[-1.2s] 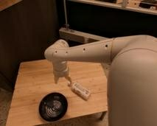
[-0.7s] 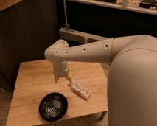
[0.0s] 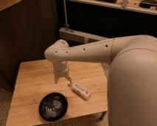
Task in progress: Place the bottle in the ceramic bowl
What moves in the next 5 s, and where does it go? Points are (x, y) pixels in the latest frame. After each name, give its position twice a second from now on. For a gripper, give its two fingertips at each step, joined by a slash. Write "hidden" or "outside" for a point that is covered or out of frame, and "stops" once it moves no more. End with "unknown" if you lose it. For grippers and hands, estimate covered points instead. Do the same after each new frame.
small plastic bottle with white label: (80, 91) (80, 91) (80, 91) (80, 91) (80, 91) (80, 91) (80, 91) (80, 91) (80, 91) (79, 92) (75, 90)
robot's right gripper: (55, 82)/(71, 80) (55, 82)/(71, 80) (55, 82)/(71, 80) (57, 81)/(72, 78) (67, 75)/(79, 67) (73, 73)/(82, 63) (72, 83)/(80, 73) (72, 88)/(79, 78) (73, 92)/(78, 81) (73, 93)/(78, 83) (73, 91)/(75, 88)

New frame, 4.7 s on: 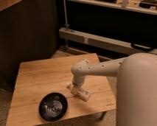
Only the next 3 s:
small plastic bottle with white label: (79, 92) (72, 88) (66, 84) (58, 87) (50, 91) (51, 95) (55, 99)
robot's right gripper: (73, 93)/(77, 85) (73, 89)/(73, 88) (63, 81)/(64, 81) (52, 78)/(52, 77) (44, 87)/(45, 86) (46, 94)/(47, 92) (51, 102)/(53, 93)

